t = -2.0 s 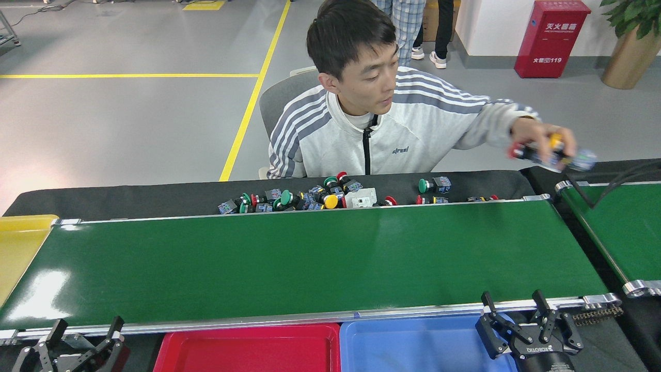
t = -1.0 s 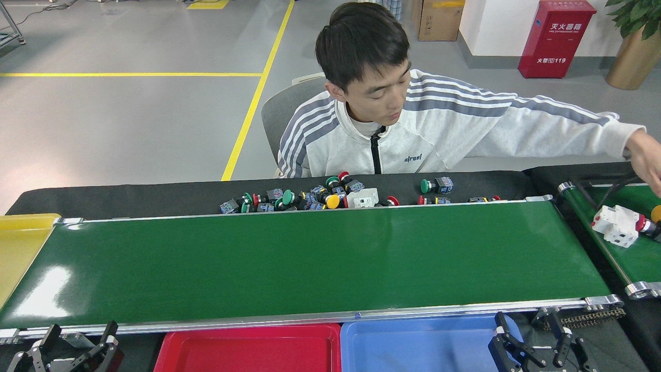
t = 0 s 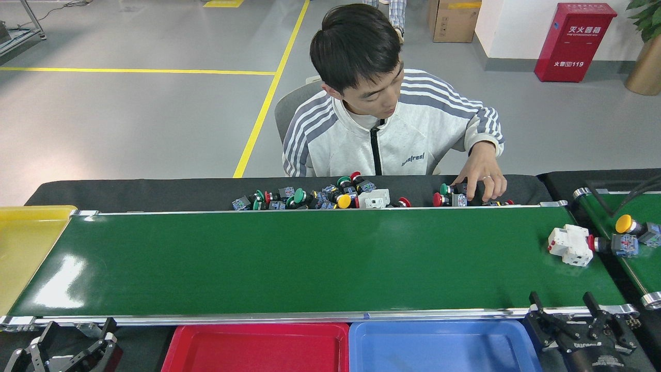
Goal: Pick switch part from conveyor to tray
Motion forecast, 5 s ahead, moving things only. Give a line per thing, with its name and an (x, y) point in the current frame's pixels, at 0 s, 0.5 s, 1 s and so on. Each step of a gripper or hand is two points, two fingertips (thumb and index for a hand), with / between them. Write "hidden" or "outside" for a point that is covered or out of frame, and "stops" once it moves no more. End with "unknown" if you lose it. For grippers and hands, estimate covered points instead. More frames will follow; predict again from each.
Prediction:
white circuit breaker: (570, 245) (555, 249) (534, 247) (510, 243) (457, 296) (432, 349) (432, 369) stops
red push-button switch: (613, 245) (593, 263) (571, 261) (545, 247) (515, 243) (492, 243) (473, 243) (454, 244) (425, 239) (391, 229) hidden
yellow push-button switch: (640, 230) (607, 241) (579, 253) (563, 252) (540, 251) (517, 250) (497, 251) (478, 252) (447, 244) (411, 229) (343, 308)
red push-button switch: (449, 200) (447, 199) (439, 189) hidden (654, 255) (620, 262) (579, 267) (555, 267) (532, 267) (509, 267) (486, 266)
green push-button switch: (455, 190) (464, 192) (456, 192) hidden (627, 235) (602, 238) (573, 242) (555, 243) (533, 244) (511, 243) (490, 242)
red push-button switch: (499, 204) (485, 202) (472, 199) hidden (647, 220) (638, 223) (617, 227) (587, 231) (560, 232) (539, 232) (517, 232)
red push-button switch: (364, 183) (368, 183) (368, 183) (371, 183) (368, 183) (365, 183) (363, 185) (360, 187) hidden hidden (641, 231)
green push-button switch: (347, 187) (352, 187) (353, 187) (356, 187) (353, 187) (352, 187) (351, 187) (350, 188) hidden hidden (657, 225)
white circuit breaker: (373, 200) (378, 200) (378, 200) (382, 200) (379, 200) (383, 200) (389, 199) stops
red push-button switch: (398, 205) (404, 205) (404, 205) (407, 205) (406, 203) (414, 199) (422, 196) stops
hand on the right: (453, 185)/(470, 198) (450, 184)/(456, 200) (466, 199)/(476, 207) (631, 241)/(634, 238) (461, 210)/(477, 217) (375, 181)/(391, 194) (357, 175)/(367, 190) (338, 180)/(347, 196) (421, 184)/(428, 197) (588, 184)/(592, 189) (605, 174)/(622, 184)
robot's left gripper: (58, 324)/(112, 322) (66, 322)/(118, 320) (66, 320)/(118, 318) (66, 319)/(118, 317) (67, 318)/(119, 316) (66, 318)/(118, 316) (66, 314)/(118, 312) (66, 314)/(118, 312) (66, 312)/(118, 309) (72, 312)/(123, 310) (73, 313)/(123, 310)
robot's right gripper: (588, 297)/(537, 295) (584, 267)/(536, 263) (560, 264)/(516, 262) (515, 247)/(496, 247) (475, 262)/(469, 264) (502, 336)/(468, 365) (561, 320)/(512, 317) (510, 271)/(470, 278) (459, 253)/(424, 266) (397, 238)/(397, 238) (357, 274)/(328, 309)

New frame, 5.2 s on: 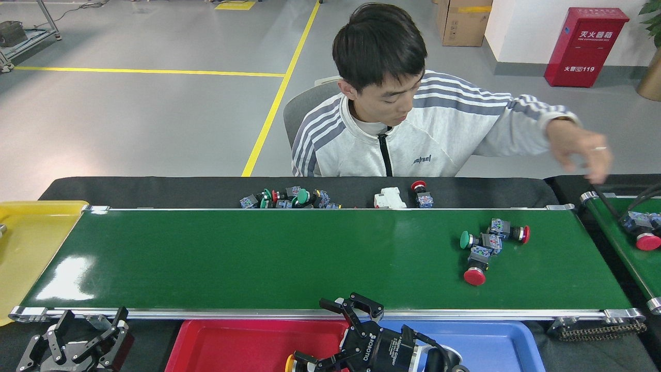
red push-button switch: (477, 266) (453, 266) (433, 266) (409, 268) (349, 306) (303, 340) (299, 338) stops
green push-button switch: (481, 242) (459, 242) (440, 242) (421, 241) (400, 240) (377, 240) (355, 240) (338, 239) (316, 239) (293, 238) (271, 235)
red push-button switch: (509, 231) (488, 230) (471, 231) (452, 231) (431, 231) (408, 231) (387, 231) (371, 231) (348, 230) (326, 230) (307, 230)
red push-button switch: (641, 231) (618, 233) (587, 239) (565, 243) (544, 242) (522, 242) (499, 242) (482, 242) (459, 240) (436, 240) (415, 240)
green push-button switch: (657, 225) (647, 233) (620, 243) (594, 251) (573, 254) (549, 254) (526, 253) (508, 254) (489, 249) (462, 258) (394, 310)
yellow push-button switch: hidden (657, 221) (644, 232) (622, 245) (597, 252) (573, 252) (550, 251) (533, 252) (510, 250) (487, 247) (465, 248)
white circuit breaker: (389, 199) (386, 199) (372, 197) (390, 191) (528, 188) (639, 210) (637, 248) (608, 258) (580, 260) (556, 259) (534, 259)
red push-button switch: (422, 195) (417, 196) (392, 197) (408, 192) (539, 179) hidden hidden (648, 244) (613, 251) (582, 256) (560, 256)
green push-button switch: (313, 197) (311, 197) (313, 197) (322, 197) (327, 197) (346, 194) (379, 190) (393, 198) (425, 186) (549, 210) (652, 251)
red push-button switch: (330, 206) (329, 206) (330, 206) (341, 206) (349, 206) (367, 198) (395, 186) (403, 194) (431, 180) (446, 167) hidden
red push-button switch: (287, 194) (285, 194) (287, 194) (289, 194) (289, 194) (288, 194) (286, 194) (294, 194) (339, 191) (359, 188) (359, 188)
green push-button switch: (305, 205) (303, 205) (304, 205) (306, 204) (307, 203) (306, 203) (304, 202) (311, 201) (349, 193) (365, 185) (366, 187)
green push-button switch: (277, 205) (275, 205) (277, 205) (279, 205) (279, 205) (277, 205) (276, 204) (287, 203) (341, 204) (370, 205) (373, 203)
green push-button switch: (255, 199) (253, 200) (255, 200) (257, 199) (257, 199) (256, 200) (254, 200) (267, 201) (327, 200) (355, 199) (356, 198)
hand on the right: (570, 167)/(596, 183) (390, 184)/(391, 197) (360, 194)/(377, 205) (383, 192)/(398, 200) (519, 178)/(541, 184) (542, 168)/(564, 177) (410, 171)/(414, 185) (373, 196)/(384, 204) (414, 182)/(429, 192) (543, 188)/(553, 199) (539, 206)/(548, 212)
hand on the left: outside outside (342, 192)/(332, 206) (345, 193)/(339, 206) (345, 195)/(343, 206) (360, 190)/(360, 199) (376, 180)/(374, 191) (318, 189)/(289, 205) (358, 187)/(347, 200) (376, 187)/(368, 202) (376, 184)/(368, 197)
robot's left gripper: (73, 312)/(123, 310) (73, 312)/(124, 310) (73, 312)/(124, 309) (74, 311)/(124, 309) (74, 311)/(124, 309) (74, 311)/(124, 309) (103, 302)/(151, 304) (207, 255)/(248, 265) (301, 230)/(342, 242) (271, 236)/(310, 242) (254, 238)/(292, 243)
robot's right gripper: (324, 301)/(300, 347) (494, 301)/(448, 300) (475, 283)/(430, 282) (427, 259)/(421, 259) (355, 300)/(318, 333) (466, 305)/(422, 313) (539, 308)/(490, 301) (523, 270)/(479, 264) (487, 254)/(482, 253) (474, 250)/(469, 250) (388, 309)/(381, 314)

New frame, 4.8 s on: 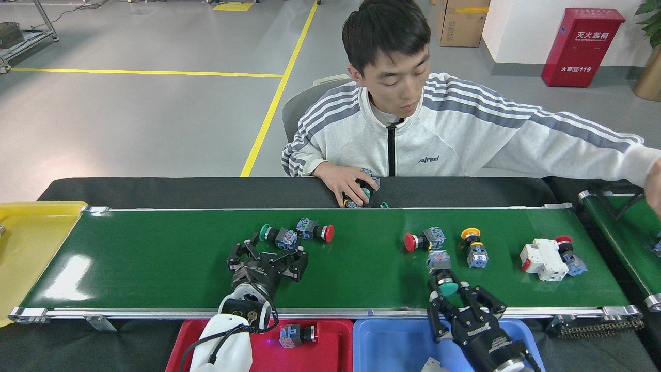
green push-button switch: (280, 237) (263, 234) (258, 247) (282, 326) (287, 364) (288, 369) (285, 370) (278, 370) (279, 370) (284, 370) (287, 370)
red push-button switch: (315, 230) (298, 229) (279, 228) (263, 228) (245, 228) (226, 228) (204, 228) (173, 232) (161, 232) (175, 230) (226, 292)
red push-button switch: (424, 240) (406, 240) (386, 240) (370, 241) (351, 241) (330, 240) (308, 241) (279, 242) (261, 242) (247, 240) (231, 239)
green push-button switch: (442, 273) (346, 347) (327, 368) (329, 369) (331, 369) (332, 368) (328, 368) (322, 368) (323, 368) (328, 368) (330, 368)
yellow push-button switch: (474, 248) (455, 248) (435, 248) (418, 250) (399, 250) (378, 249) (355, 249) (325, 249) (307, 249) (292, 248) (276, 248)
white circuit breaker: (544, 259) (524, 259) (503, 260) (487, 263) (467, 263) (444, 258) (420, 247) (458, 327) (496, 360) (507, 363) (513, 365)
red push-button switch: (570, 256) (551, 255) (530, 257) (514, 259) (494, 260) (471, 244) (446, 240) (416, 238) (398, 238) (384, 239) (369, 240)
green push-button switch: (658, 247) (647, 255) (591, 278) (576, 282) (556, 284) (533, 282) (508, 280) (475, 276) (455, 276) (439, 279) (423, 280)
red push-button switch: hidden (646, 231) (623, 235) (577, 252) (558, 254) (536, 252) (512, 249) (479, 245) (461, 246) (446, 248) (429, 249)
red push-button switch: (359, 188) (359, 188) (374, 186) (417, 182) (504, 156) (617, 226) (586, 254) (549, 251) (530, 252) (517, 256) (502, 258)
green push-button switch: (365, 185) (367, 189) (393, 194) (429, 193) (518, 166) (635, 222) (641, 240) (564, 244) (546, 246) (533, 250) (518, 252)
green push-button switch: (370, 205) (377, 201) (371, 195) (416, 190) (513, 159) hidden (658, 234) (617, 235) (575, 245) (562, 249) (547, 253)
green push-button switch: (355, 199) (356, 197) (356, 198) (388, 201) (381, 201) (380, 201) (393, 194) (411, 187) hidden (635, 241) (588, 259)
hand on the right: (655, 209)/(660, 215) (423, 203)/(436, 209) (388, 185)/(401, 198) (413, 169)/(426, 191) (486, 150)/(520, 163) (599, 196)/(636, 194) (428, 181)/(438, 194) (445, 189)/(456, 198) (618, 193)/(634, 208) (497, 187)/(510, 197) (430, 177)/(446, 188)
hand on the left: (376, 187)/(368, 202) (375, 180)/(368, 193) (379, 188)/(368, 202) (410, 185)/(404, 202) (400, 189)/(397, 202) (398, 191)/(395, 202) (398, 171)/(395, 185) (389, 172)/(387, 182) (391, 175)/(390, 184) (399, 173)/(398, 182) (397, 172)/(396, 181)
robot's left gripper: (260, 236)/(299, 242) (245, 230)/(280, 232) (253, 234)/(263, 235) (272, 321)/(305, 357) (180, 302)/(225, 314) (159, 270)/(204, 274) (175, 245)/(215, 245) (166, 242)/(206, 239) (138, 234)/(173, 228) (145, 229)/(157, 227) (218, 284)/(244, 302)
robot's right gripper: (451, 272)/(446, 273) (362, 329)/(329, 369) (469, 300)/(426, 313) (570, 327)/(519, 321) (509, 277)/(466, 281) (463, 266)/(427, 273) (427, 254)/(424, 255) (490, 323)/(458, 351) (527, 319)/(484, 322) (476, 286)/(433, 292) (434, 271)/(417, 273)

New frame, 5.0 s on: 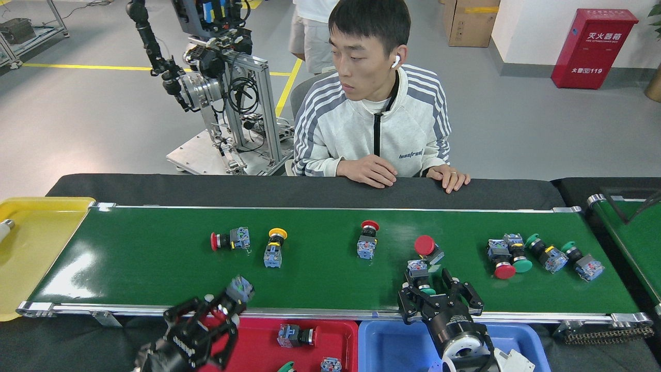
red push-button switch: (296, 336) (296, 336) (296, 336) (292, 336) (290, 336) (293, 335) (298, 334) (312, 334) (309, 335) stops
red push-button switch: (231, 299) (266, 363) (266, 363) (264, 367) (262, 367) (265, 367) (267, 366) (268, 365) (267, 365) (240, 370) (231, 370)
red push-button switch: (230, 239) (209, 239) (189, 239) (165, 240) (144, 242) (128, 239) (113, 237) (99, 235) (80, 235) (54, 244) (22, 258)
yellow push-button switch: (275, 248) (254, 248) (233, 248) (208, 249) (186, 250) (194, 262) (240, 309) (223, 343) (222, 346) (218, 347) (211, 351)
white circuit breaker: (513, 365) (511, 365) (508, 365) (504, 363) (502, 363) (506, 364) (509, 365) (511, 366) (511, 366) (508, 365) (499, 362)
red push-button switch: (368, 240) (347, 239) (326, 240) (302, 240) (280, 239) (264, 238) (247, 237) (231, 237) (210, 237) (186, 238) (157, 242)
green push-button switch: (421, 280) (404, 277) (303, 357) (295, 362) (293, 362) (296, 361) (298, 361) (301, 361) (300, 361) (295, 366) (289, 370)
red push-button switch: (428, 249) (412, 248) (394, 248) (369, 247) (346, 246) (328, 245) (309, 244) (292, 243) (270, 243) (245, 243) (215, 246)
red push-button switch: (501, 258) (479, 258) (457, 258) (432, 257) (409, 256) (392, 257) (378, 255) (367, 247) (324, 273) (260, 347) (256, 352)
green push-button switch: (517, 252) (495, 252) (474, 252) (449, 251) (426, 250) (409, 250) (394, 249) (382, 244) (338, 264) (275, 335) (279, 343)
green push-button switch: (546, 253) (524, 252) (503, 253) (478, 251) (455, 249) (438, 250) (420, 248) (406, 238) (385, 238) (361, 237) (332, 237)
green push-button switch: (582, 261) (561, 261) (539, 261) (513, 259) (490, 258) (473, 259) (454, 259) (438, 259) (415, 257) (389, 256) (360, 255)
hand on the right: (429, 176)/(444, 187) outside outside (349, 174)/(351, 178) (325, 175)/(328, 178) outside outside outside outside outside outside
hand on the left: (397, 173)/(396, 181) (374, 173)/(369, 178) (361, 173)/(356, 179) (331, 171)/(326, 179) (308, 170)/(303, 177) (300, 168)/(296, 176) (305, 167)/(301, 175) (309, 166)/(305, 175) (309, 166)/(304, 175) (305, 166)/(300, 175) (296, 167)/(292, 176)
robot's left gripper: (217, 293)/(250, 319) (195, 304)/(236, 324) (112, 314)/(161, 312) (167, 268)/(210, 272) (166, 255)/(203, 255) (183, 254)/(184, 254) (229, 317)/(262, 345) (173, 302)/(214, 317) (97, 306)/(144, 306) (119, 267)/(162, 270) (128, 249)/(167, 250)
robot's right gripper: (432, 272)/(419, 273) (406, 273)/(403, 273) (324, 315)/(293, 357) (425, 289)/(381, 301) (492, 308)/(443, 306) (420, 273)/(377, 276) (416, 256)/(375, 260) (380, 238)/(375, 239) (332, 267)/(318, 276) (310, 292)/(272, 329) (546, 322)/(493, 318)

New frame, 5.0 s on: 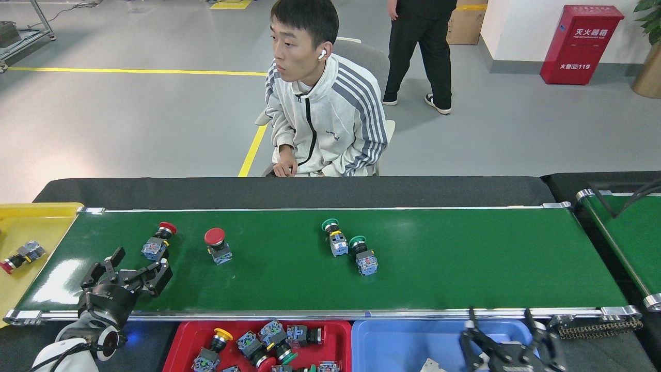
red push-button switch: (159, 242) (137, 244) (171, 263) (225, 327) (246, 360) stops
red push-button switch: (218, 246) (189, 248) (205, 246) (218, 243) (212, 242) (190, 243) (167, 245) (146, 245) (169, 256) (228, 311) (264, 369)
green push-button switch: (335, 237) (307, 237) (289, 239) (272, 239) (253, 239) (232, 240) (209, 241) (186, 242) (184, 250) (194, 264) (171, 265)
green push-button switch: (362, 255) (335, 255) (315, 256) (297, 257) (278, 257) (256, 257) (233, 259) (209, 260) (207, 264) (218, 269) (195, 270)
hand on the left: (296, 167)/(292, 176) (290, 168)/(286, 177) (292, 168)/(288, 177) (295, 168)/(291, 177) (295, 167)/(291, 177) (295, 167)/(291, 177) (294, 165)/(291, 176) (288, 170)/(284, 178) (274, 174)/(270, 180) (263, 174)/(260, 180) (260, 174)/(257, 180)
robot's left gripper: (126, 250)/(167, 252) (133, 240)/(152, 240) (170, 247)/(175, 248) (222, 335)/outside (189, 320)/(227, 348) (120, 300)/(165, 306) (124, 258)/(163, 264) (135, 244)/(159, 245) (162, 246)/(166, 247) (209, 318)/(240, 351) (170, 318)/(211, 339)
robot's right gripper: (530, 314)/(478, 312) (563, 330)/(508, 324) (579, 327)/(523, 321) (582, 323)/(530, 319) (568, 316)/(519, 316) (576, 314)/(526, 315) (576, 310)/(526, 311) (572, 291)/(523, 292) (568, 296)/(520, 294) (570, 296)/(521, 294) (574, 296)/(525, 294)

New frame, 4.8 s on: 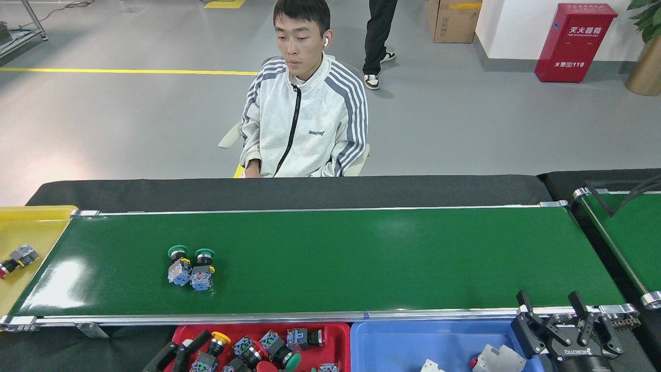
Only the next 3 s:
green push-button switch: (179, 265) (155, 266) (133, 268) (117, 266) (99, 264) (172, 291) (234, 327)
green push-button switch: (202, 270) (179, 270) (156, 272) (133, 272) (118, 264) (188, 298) (234, 349)
robot's left gripper: (214, 336)/(247, 370) (112, 327)/(160, 330) (115, 293)/(160, 293) (100, 279)/(144, 275) (101, 263)/(123, 259) (168, 274)/(186, 280) (225, 322)/(258, 352)

